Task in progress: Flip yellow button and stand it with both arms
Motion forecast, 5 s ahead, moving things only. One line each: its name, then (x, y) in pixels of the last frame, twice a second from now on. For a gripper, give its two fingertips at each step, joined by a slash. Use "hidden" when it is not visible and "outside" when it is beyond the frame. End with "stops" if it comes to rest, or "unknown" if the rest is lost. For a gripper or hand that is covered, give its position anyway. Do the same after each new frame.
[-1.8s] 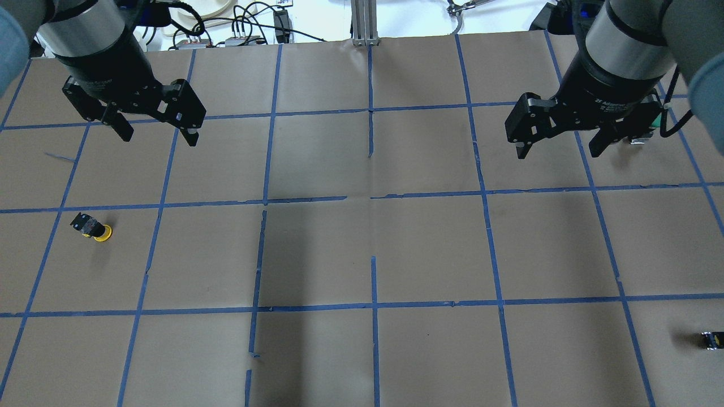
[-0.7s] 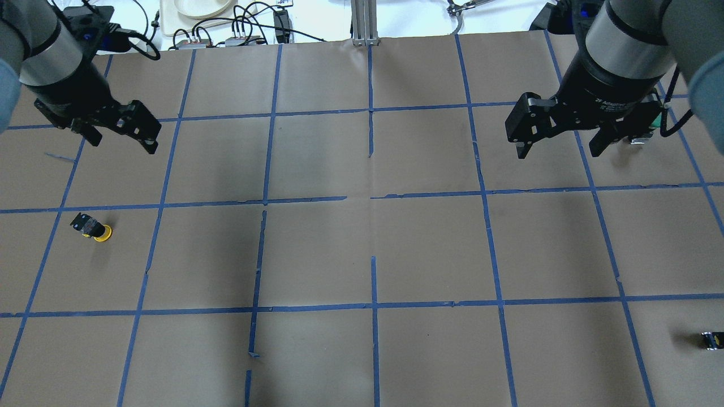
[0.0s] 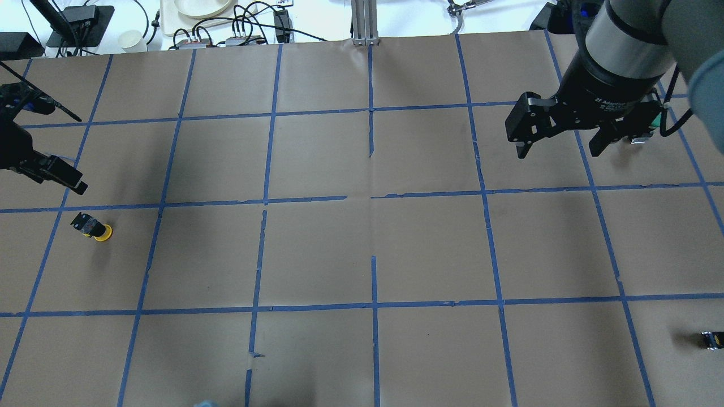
yellow push button: (92, 228) (92, 228) (92, 228) (92, 228) (92, 226) (125, 211) (203, 184) (302, 153) (367, 136) (402, 125) (412, 113)
robot's left gripper: (45, 181)/(82, 191) (62, 206)/(90, 221) (76, 214)/(101, 232) (80, 218)/(101, 234) (85, 222)/(96, 230) (98, 212)/(108, 218) (195, 179)/(205, 182) (294, 152)/(305, 149) (365, 139)/(375, 129) (395, 129)/(402, 116) (406, 119)/(412, 105)
robot's right gripper: (523, 153)/(589, 152) (522, 152)/(589, 151) (522, 153)/(589, 152) (522, 153)/(589, 152) (522, 154)/(589, 153) (522, 154)/(589, 153) (522, 154)/(589, 153) (522, 154)/(589, 153) (528, 145)/(595, 145) (573, 115)/(638, 126) (595, 77)/(629, 119)

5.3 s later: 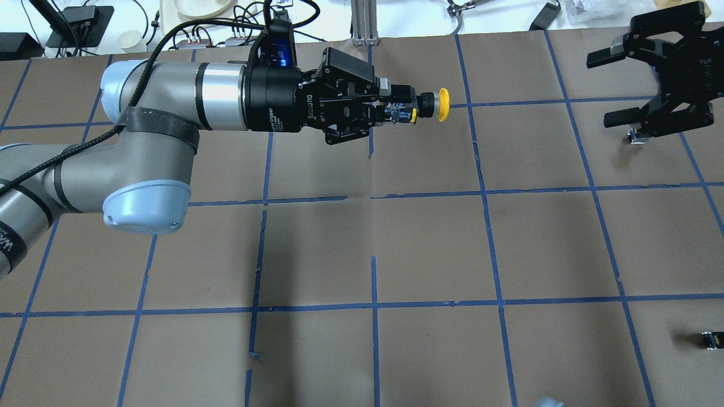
yellow push button: (416, 105) (419, 95) (421, 89) (421, 86) stops
robot's left gripper: (409, 113)/(413, 95) (414, 104)/(417, 81) (415, 97)/(418, 74) stops
robot's right gripper: (584, 64)/(600, 119) (513, 43)/(512, 116) (493, 43)/(490, 116) (447, 63)/(452, 135) (441, 52)/(446, 127) (441, 49)/(446, 122) (442, 51)/(446, 123) (442, 51)/(446, 123) (441, 42)/(443, 110) (434, 54)/(436, 97) (434, 58)/(435, 93)

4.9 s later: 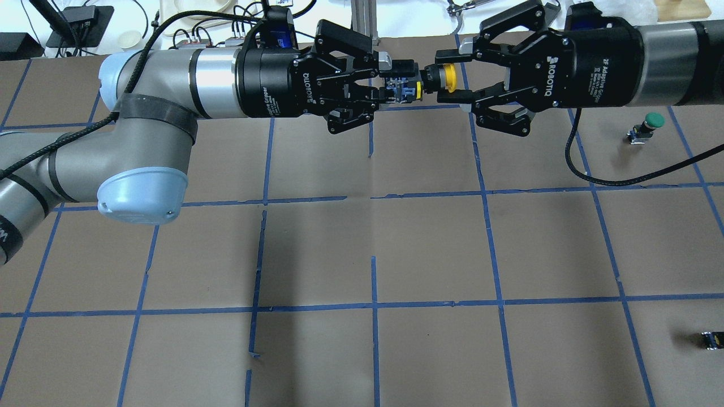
yellow push button: (420, 83) (420, 82) (424, 97) (446, 158) (527, 202) (616, 204) (638, 211) (659, 219) (677, 226) stops
robot's left gripper: (415, 94)/(417, 71) (410, 105)/(414, 62) (393, 110)/(399, 48) (334, 114)/(346, 65) (276, 132)/(307, 97) (201, 144)/(250, 126) (166, 153)/(223, 146) (158, 142)/(214, 142) stops
robot's right gripper: (434, 57)/(436, 94) (435, 58)/(436, 92) (437, 61)/(438, 95) (453, 139)/(465, 165) (523, 189)/(544, 202) (608, 190)/(633, 198) (652, 187)/(677, 192) (667, 206)/(691, 211) (672, 218)/(696, 222) (679, 219)/(704, 224) (670, 214)/(720, 223)

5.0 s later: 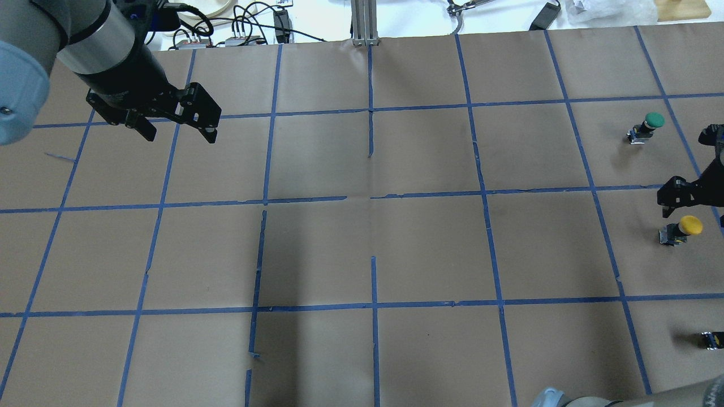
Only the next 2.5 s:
robot's left gripper: (157, 137)/(212, 139) (157, 137)/(212, 138) (157, 137)/(213, 138) (149, 142)/(205, 141) (143, 143)/(201, 139) (142, 143)/(200, 138)
robot's right gripper: (670, 214)/(720, 222) (660, 161)/(717, 164) (597, 106)/(661, 105) (495, 118)/(557, 119) (478, 115)/(539, 114) (478, 113)/(539, 112)

